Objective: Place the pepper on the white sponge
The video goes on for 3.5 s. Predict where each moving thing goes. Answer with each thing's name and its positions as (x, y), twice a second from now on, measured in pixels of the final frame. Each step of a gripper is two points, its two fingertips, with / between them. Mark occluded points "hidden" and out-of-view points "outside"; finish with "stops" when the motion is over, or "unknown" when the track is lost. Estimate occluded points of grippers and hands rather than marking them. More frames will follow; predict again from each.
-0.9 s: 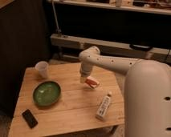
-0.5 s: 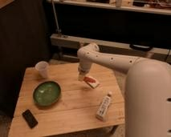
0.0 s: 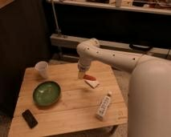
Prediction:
red pepper: (90, 78) (90, 78) (92, 79) (93, 79) (94, 78) (96, 79) (97, 81) (97, 80)
robot's right gripper: (79, 77)/(80, 73) (81, 76)/(81, 75) (83, 76)/(83, 75) (84, 76)/(84, 75) (85, 76)/(85, 75) (86, 78)/(87, 75) (86, 82)/(89, 72) (86, 84)/(90, 71)

